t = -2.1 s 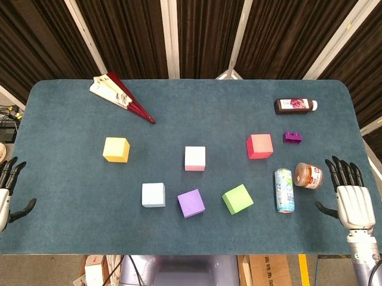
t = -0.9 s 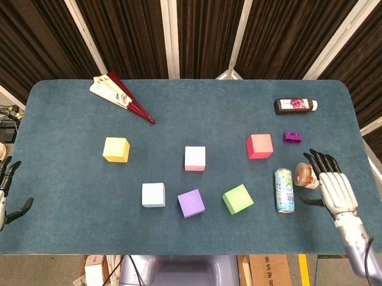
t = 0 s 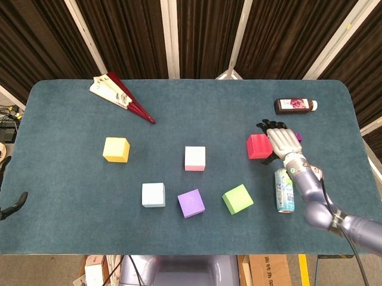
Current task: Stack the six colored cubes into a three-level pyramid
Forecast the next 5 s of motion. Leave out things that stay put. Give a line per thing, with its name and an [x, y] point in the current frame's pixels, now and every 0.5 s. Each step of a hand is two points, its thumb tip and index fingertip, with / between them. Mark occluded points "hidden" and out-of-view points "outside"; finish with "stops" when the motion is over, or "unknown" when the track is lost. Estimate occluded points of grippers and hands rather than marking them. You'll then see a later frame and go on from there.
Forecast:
red cube: [260, 147] [260, 147] [260, 147] [256, 146] [254, 151] [249, 161] [241, 162] [230, 160] [218, 159] stops
left robot hand: [26, 192]/[11, 157] [24, 192]/[9, 156] [30, 192]/[16, 156] [30, 192]/[17, 156] [26, 189]/[10, 155] [18, 187]/[1, 153] stops
right robot hand: [263, 163]/[257, 125] [260, 159]/[253, 128] [261, 157]/[258, 131] [258, 156]/[255, 131] [256, 160]/[253, 135] [251, 170]/[248, 144] [241, 171]/[240, 146] [230, 169]/[229, 144] [218, 167]/[218, 142] [215, 166]/[214, 142] [214, 166]/[214, 142]

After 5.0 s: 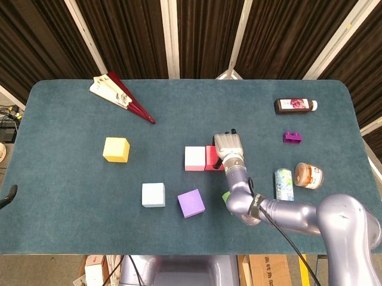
left robot hand: [15, 185]/[0, 151] [16, 185]/[0, 151] [16, 185]/[0, 151] [15, 185]/[0, 151] [15, 185]/[0, 151] [15, 185]/[0, 151] [18, 186]/[2, 151] [23, 188]/[6, 152] [29, 187]/[15, 150] [38, 184]/[29, 146] [54, 177]/[53, 139]
right robot hand: [214, 166]/[214, 142] [214, 167]/[213, 143] [213, 168]/[213, 143] [214, 168]/[212, 142] [215, 169]/[211, 138] [216, 171]/[211, 137] [227, 172]/[221, 133] [258, 172]/[258, 129] [282, 183]/[290, 139] [296, 199]/[309, 156] [298, 209]/[306, 167]

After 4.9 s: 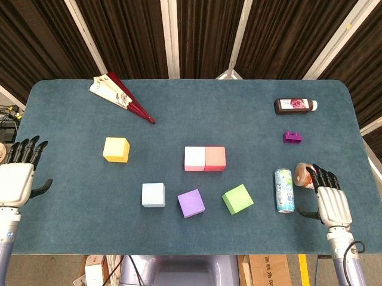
yellow cube: [116, 150] [116, 150] [116, 150] [116, 150] [116, 150] [117, 150] [117, 150] [117, 150] [119, 149] [129, 150] [145, 152]
left robot hand: [51, 180]/[48, 142] [69, 166]/[72, 130] [87, 161]/[93, 125] [100, 165]/[108, 130] [107, 166]/[114, 132] [112, 163]/[119, 134] [116, 162]/[122, 135] [115, 161]/[120, 134] [117, 159]/[122, 134] [125, 159]/[131, 134] [141, 161]/[147, 135]
right robot hand: [298, 209]/[306, 167] [298, 208]/[306, 167] [299, 209]/[308, 170] [299, 213]/[306, 173] [299, 213]/[307, 174] [299, 214]/[307, 175] [301, 214]/[309, 175] [301, 214]/[310, 175] [300, 214]/[309, 176] [301, 212]/[311, 175] [302, 212]/[313, 175]

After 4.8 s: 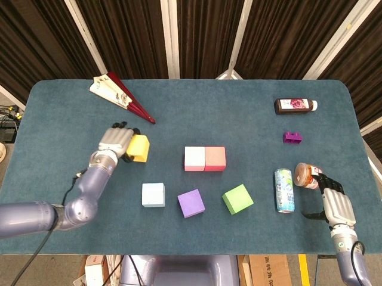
yellow cube: [137, 148] [156, 157] [162, 155] [164, 158] [167, 156] [171, 158] [173, 158] stops
left robot hand: [133, 158]/[139, 132] [153, 166]/[159, 140] [159, 165]/[164, 140] [163, 167]/[167, 142] [167, 166]/[170, 141] [170, 167]/[174, 142] [173, 167]/[176, 142] [174, 168]/[178, 142] [175, 168]/[178, 142] [176, 168]/[179, 142] [177, 169]/[181, 140]
right robot hand: [302, 213]/[312, 175] [303, 212]/[314, 175] [305, 211]/[316, 175] [306, 211]/[317, 175] [307, 210]/[319, 175] [307, 210]/[319, 174] [308, 210]/[321, 174] stops

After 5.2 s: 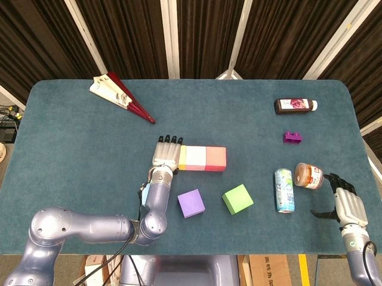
left robot hand: [177, 170]/[181, 138] [174, 155]/[181, 121] [114, 148]/[112, 109] [69, 170]/[61, 131] [66, 183]/[59, 146] [63, 185]/[51, 149] [58, 182]/[45, 148] [56, 177]/[43, 146] [59, 176]/[48, 147] stops
right robot hand: [310, 211]/[324, 175] [309, 211]/[321, 175] [295, 211]/[298, 172] [275, 206]/[268, 168] [268, 208]/[260, 172] [260, 215]/[247, 175] [252, 215]/[236, 177] [247, 214]/[230, 176] [246, 212]/[229, 178] [247, 214]/[231, 182] [244, 214]/[228, 184]

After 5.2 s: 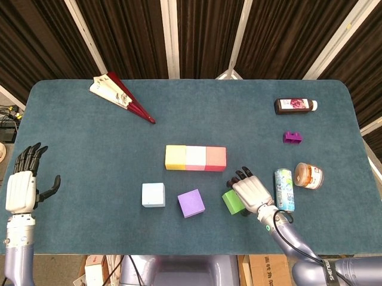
green cube: [238, 199] [237, 199] [236, 197] [239, 189] [239, 174] [217, 154] [211, 148] [208, 147] [205, 149] stops
left robot hand: [59, 176]/[47, 147] [58, 176]/[47, 147] [56, 176]/[45, 147] [53, 176]/[42, 147] [51, 175]/[40, 146] [50, 176]/[39, 147] [47, 174]/[34, 146] stops
right robot hand: [244, 214]/[227, 184] [242, 213]/[227, 184] [240, 210]/[227, 183] [242, 202]/[231, 172] [240, 186]/[232, 154] [214, 163]/[212, 133] [208, 158]/[208, 129] [205, 157]/[204, 129] [202, 159]/[201, 131] stops

